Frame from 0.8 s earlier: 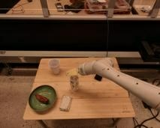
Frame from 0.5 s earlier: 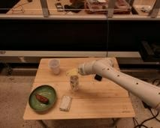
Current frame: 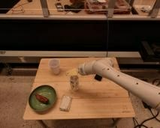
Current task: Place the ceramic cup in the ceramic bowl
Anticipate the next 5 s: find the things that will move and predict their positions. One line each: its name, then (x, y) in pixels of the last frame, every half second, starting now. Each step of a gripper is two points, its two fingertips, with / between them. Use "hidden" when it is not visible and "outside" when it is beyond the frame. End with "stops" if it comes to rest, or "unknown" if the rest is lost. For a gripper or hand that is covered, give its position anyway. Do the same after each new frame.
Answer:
white cup: (55, 66) (55, 66) (55, 66) (55, 66) (55, 66) (55, 66) (55, 66) (55, 66) (50, 68) (49, 68) (48, 70)
robot's right gripper: (80, 68)/(67, 73) (80, 68)/(67, 73) (80, 68)/(67, 73) (76, 66)/(64, 71) (66, 56)/(54, 62) (69, 54)/(57, 59) (69, 57)/(56, 59) (65, 62)/(57, 64) (55, 67)/(53, 67) (54, 64)/(53, 64) (56, 66)/(55, 66)

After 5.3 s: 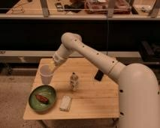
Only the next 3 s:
white cup: (46, 74) (43, 82) (44, 87) (44, 88) (44, 88) (45, 88) (44, 91)
robot's right gripper: (53, 70)/(52, 70) (48, 77)/(47, 78) (49, 81)/(48, 82) (49, 83)/(48, 83) (52, 81)/(46, 86) (55, 79)/(43, 89) (55, 76)/(43, 84)

